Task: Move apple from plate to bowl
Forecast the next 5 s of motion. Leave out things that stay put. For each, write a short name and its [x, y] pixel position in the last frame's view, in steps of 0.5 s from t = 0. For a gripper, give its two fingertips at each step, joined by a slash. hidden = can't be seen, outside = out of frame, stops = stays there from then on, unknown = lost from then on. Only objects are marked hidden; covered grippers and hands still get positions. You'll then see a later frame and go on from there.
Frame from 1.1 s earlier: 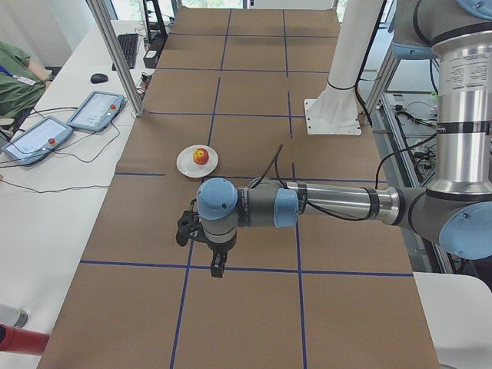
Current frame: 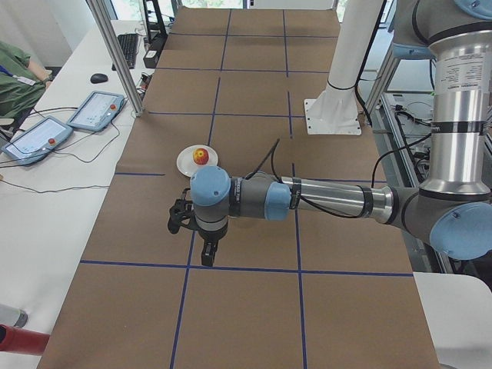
red and yellow apple: [201, 156] [201, 156] [201, 156] [201, 156] [201, 156] [201, 156] [201, 156] [198, 155] [194, 153] [202, 168] [213, 186]
black two-finger gripper: [207, 266]/[210, 250] [177, 214]/[182, 201] [173, 188]/[177, 176] [182, 176]/[185, 166] [191, 165]/[193, 155] [197, 162]/[198, 153] [200, 164]/[201, 155] [197, 163]/[198, 153] [192, 160]/[194, 151] [202, 177]/[203, 167] [214, 197]/[215, 186]

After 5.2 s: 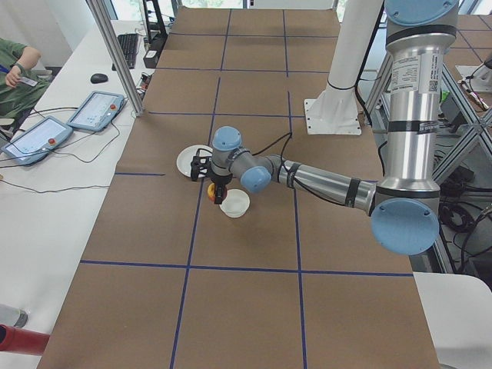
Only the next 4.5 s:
red and yellow apple: [217, 192] [224, 196] [232, 199] [234, 202] [235, 204] [235, 204] [235, 204] hidden hidden hidden
black two-finger gripper: [218, 204]/[219, 192] [226, 207]/[227, 195] [234, 209]/[234, 199] [235, 209]/[235, 198] [232, 213]/[233, 201] [218, 235]/[220, 221] [204, 256]/[207, 241] [210, 267]/[213, 251] [215, 276]/[218, 260] [216, 279]/[218, 262]

